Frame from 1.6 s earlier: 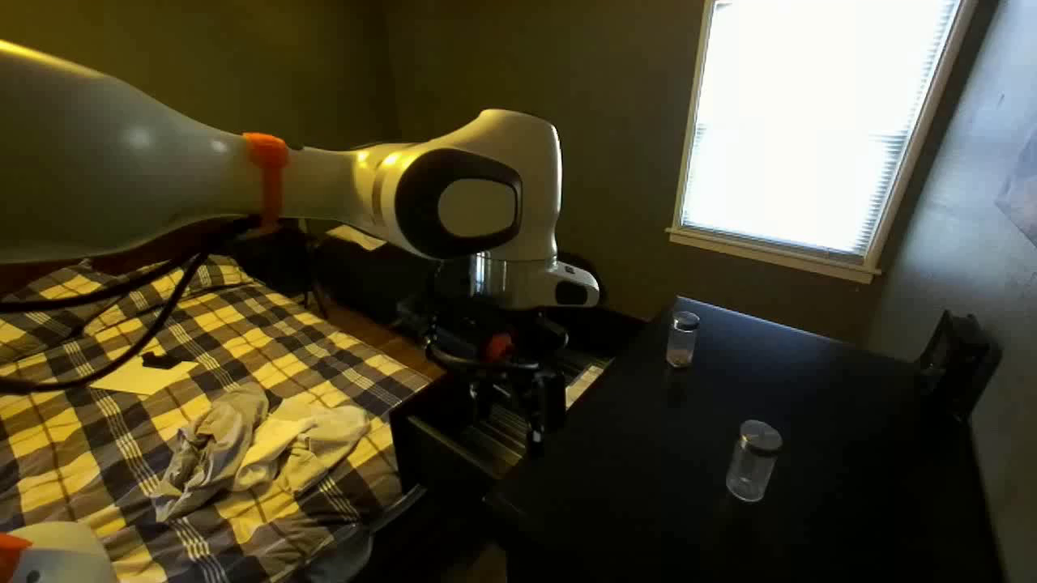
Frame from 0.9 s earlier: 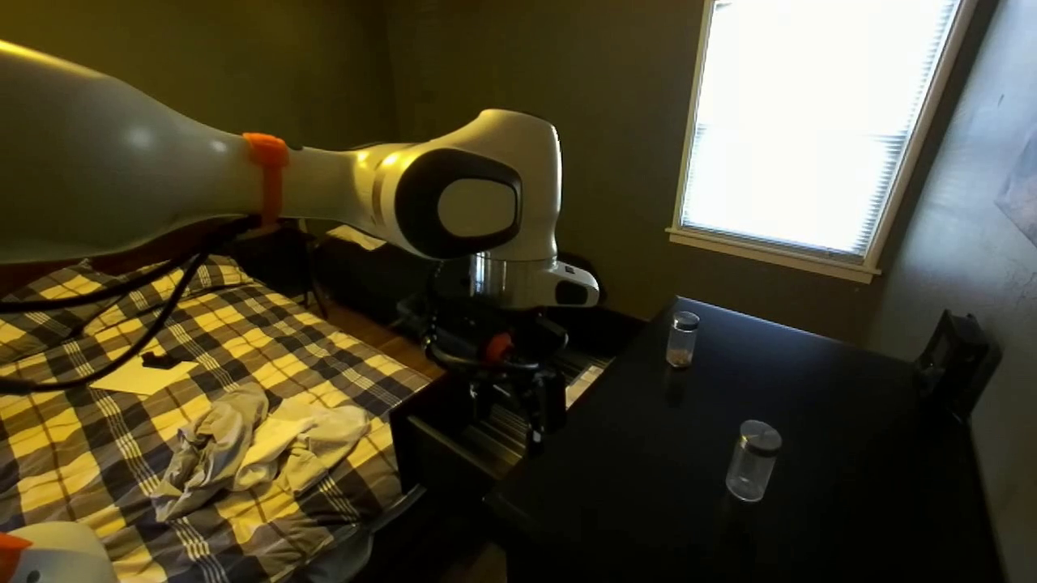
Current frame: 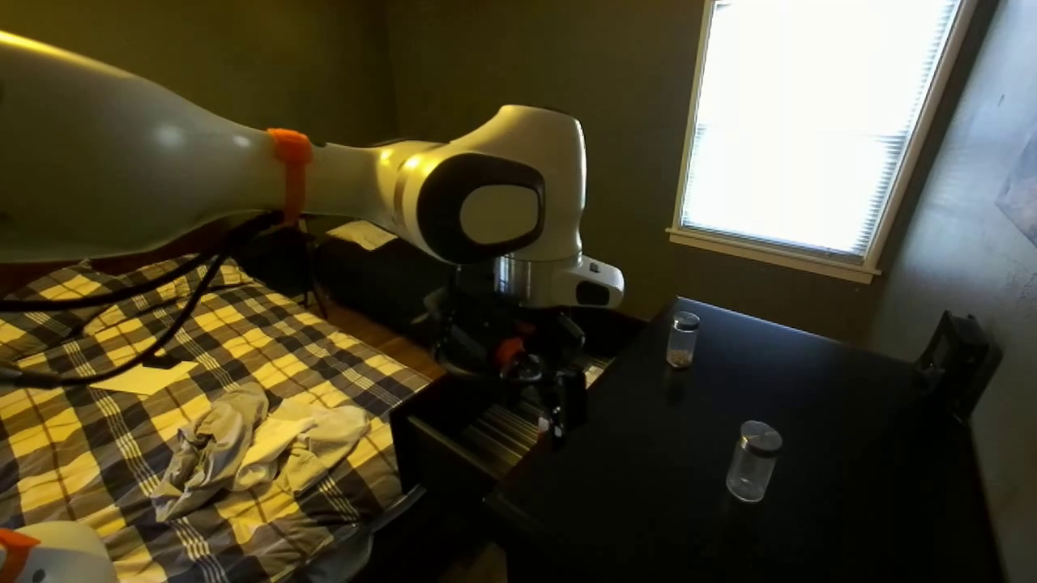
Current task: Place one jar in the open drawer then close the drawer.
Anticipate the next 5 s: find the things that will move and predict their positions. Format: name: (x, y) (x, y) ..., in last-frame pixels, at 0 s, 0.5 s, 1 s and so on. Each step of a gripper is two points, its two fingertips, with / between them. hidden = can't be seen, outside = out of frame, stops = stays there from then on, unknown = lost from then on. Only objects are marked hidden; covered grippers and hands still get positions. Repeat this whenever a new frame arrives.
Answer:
empty clear jar with lid: (753, 462) (753, 462) (753, 462) (753, 462) (753, 462) (753, 468) (680, 427) (601, 383) (534, 345) (539, 346) (546, 350)
gripper: (560, 448)/(518, 409) (686, 453)/(649, 399) (788, 446)/(758, 389) (800, 476)/(775, 419) (769, 484)/(753, 436) (757, 475)/(747, 446) (714, 415)/(699, 391) (586, 343)/(570, 328) (544, 347)/(527, 334) (549, 342)/(532, 330) (553, 353)/(537, 343)

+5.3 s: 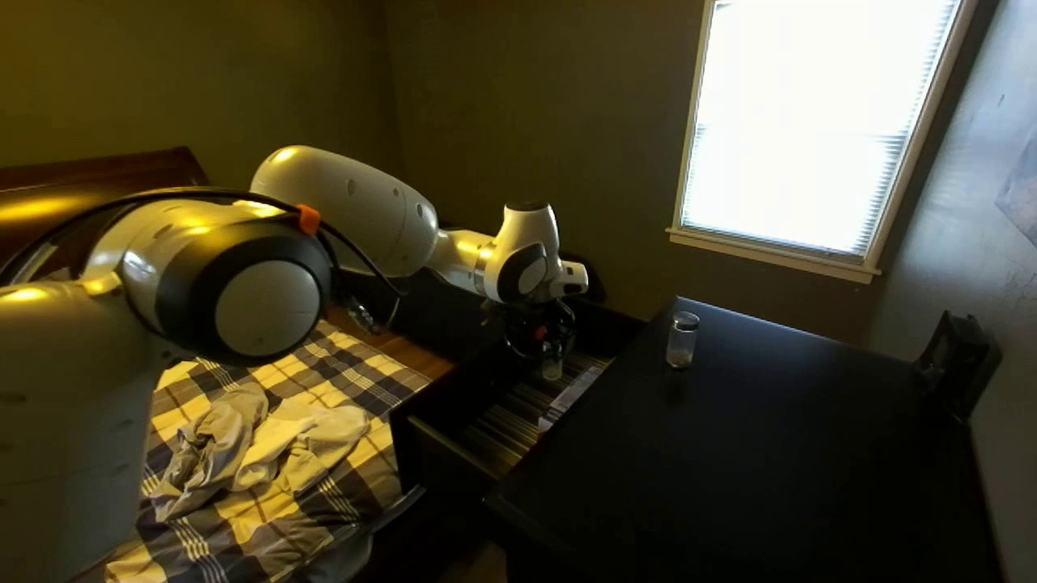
empty clear jar with lid: (553, 358) (558, 364) (565, 361) (566, 361) (567, 361) (567, 361) (567, 361) (567, 361) (567, 361) (588, 367) hidden
gripper: (560, 359)/(544, 350) (568, 363)/(553, 354) (579, 361)/(549, 346) (577, 305)/(545, 293) (548, 285)/(509, 277) (519, 303)/(478, 300) (510, 310)/(468, 308) (497, 304)/(459, 310) (509, 327)/(475, 339) (531, 333)/(499, 350) (565, 346)/(533, 366)

